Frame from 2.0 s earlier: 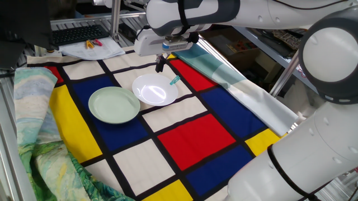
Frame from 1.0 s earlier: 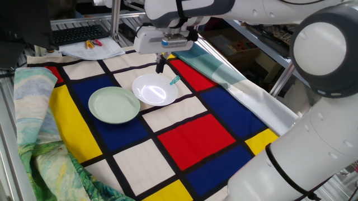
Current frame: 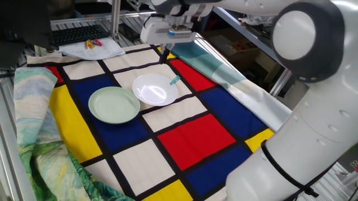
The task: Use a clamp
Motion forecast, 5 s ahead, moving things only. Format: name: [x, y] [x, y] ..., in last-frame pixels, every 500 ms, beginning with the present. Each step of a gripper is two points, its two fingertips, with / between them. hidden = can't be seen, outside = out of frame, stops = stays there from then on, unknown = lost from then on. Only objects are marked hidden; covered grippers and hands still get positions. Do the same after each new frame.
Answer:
gripper: [162, 65]/[162, 65] [163, 61]/[163, 61] [163, 61]/[163, 61] [163, 61]/[163, 61] [162, 61]/[162, 61] [163, 61]/[163, 61] [167, 60]/[167, 60] [174, 60]/[174, 60] [182, 62]/[182, 62] [184, 66]/[184, 66] [184, 66]/[184, 66]

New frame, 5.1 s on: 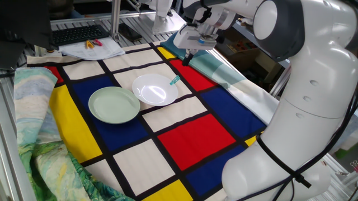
gripper: [184, 66]/[184, 66] [184, 66]/[184, 66] [184, 66]/[184, 66] [188, 67]/[188, 67] [188, 71]/[188, 71] [188, 73]/[188, 73] [187, 76]/[187, 76] stops

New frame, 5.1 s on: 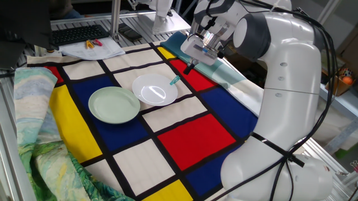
gripper: [185, 75]/[185, 75] [183, 77]/[183, 77] [182, 79]/[182, 79] [182, 79]/[182, 79] [182, 79]/[182, 79] [182, 79]/[182, 79] [185, 84]/[175, 79] [183, 85]/[173, 79] stops

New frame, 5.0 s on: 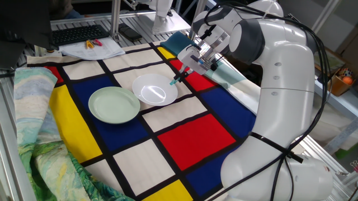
gripper: [181, 84]/[172, 79] [181, 84]/[172, 79] [177, 82]/[176, 81] [178, 78]/[178, 78] [180, 77]/[179, 76] [179, 76]/[177, 76] [178, 78]/[177, 77] stops

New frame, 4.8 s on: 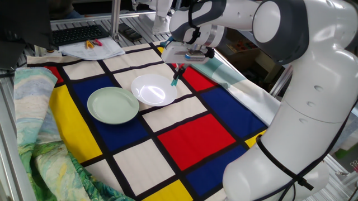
teal clothespin clamp: [175, 82] [173, 82] [166, 83] [157, 87] [142, 92] [135, 93] [135, 94] [135, 94] [134, 94] [123, 96] [107, 100]
gripper: [177, 80]/[176, 80] [176, 79]/[175, 80] [169, 80]/[168, 81] [158, 85]/[157, 85] [148, 88]/[146, 88] [139, 90]/[137, 90] [138, 90]/[136, 90] [138, 90]/[136, 91] [138, 90]/[137, 90] [129, 92]/[127, 92] [114, 96]/[112, 96]

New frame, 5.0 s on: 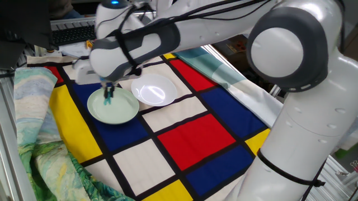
teal clothespin clamp: [107, 100] [96, 104] [96, 103] [96, 103] [95, 103] hidden hidden hidden hidden hidden hidden
gripper: [112, 96]/[110, 97] [98, 101]/[96, 101] [97, 101]/[95, 101] [97, 101]/[95, 101] [97, 100]/[95, 101] [91, 103]/[89, 103] [89, 106]/[87, 107] [87, 108]/[86, 109] [87, 110]/[86, 111] stops

